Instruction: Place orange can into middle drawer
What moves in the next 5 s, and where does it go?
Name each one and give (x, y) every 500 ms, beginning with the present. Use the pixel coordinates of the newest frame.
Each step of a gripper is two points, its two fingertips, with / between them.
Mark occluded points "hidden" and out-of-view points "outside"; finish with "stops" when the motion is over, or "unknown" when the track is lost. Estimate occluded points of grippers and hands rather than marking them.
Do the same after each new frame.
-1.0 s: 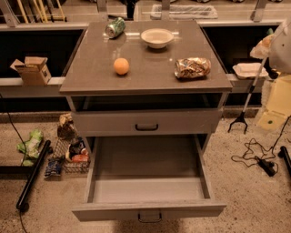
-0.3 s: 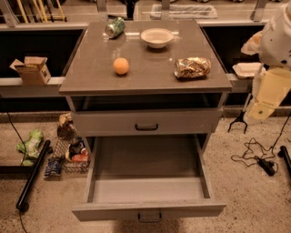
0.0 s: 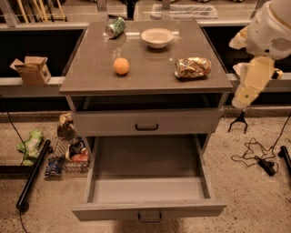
orange can: (192, 68) (192, 68) (192, 68) (192, 68) (192, 68) (192, 68) (192, 68) (187, 70) (187, 70) (193, 71) (194, 76)
robot gripper: (237, 106)/(238, 94) (225, 92)/(227, 81) (221, 87)/(221, 76) (213, 84)/(214, 72) (201, 81)/(201, 68) (192, 83)/(193, 68) (188, 85)/(187, 66) (187, 82)/(186, 66) (186, 81)/(187, 66) (191, 83)/(192, 67) (192, 90)/(193, 73)

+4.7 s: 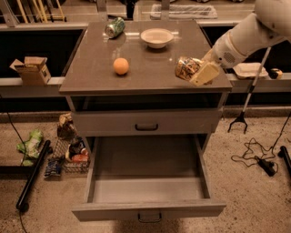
orange can: (195, 71) (194, 79) (196, 90) (200, 102) (205, 122) (198, 142) (193, 152) (189, 158) (186, 167) (179, 174) (171, 176)
robot gripper: (193, 84)/(193, 67) (192, 93)/(193, 76) (194, 104)/(195, 87) (198, 116)/(199, 99) (201, 135)/(202, 118) (194, 154)/(196, 138) (189, 164)/(191, 149) (185, 170)/(187, 156) (181, 176)/(183, 163) (174, 183)/(176, 171) (166, 184)/(169, 172)

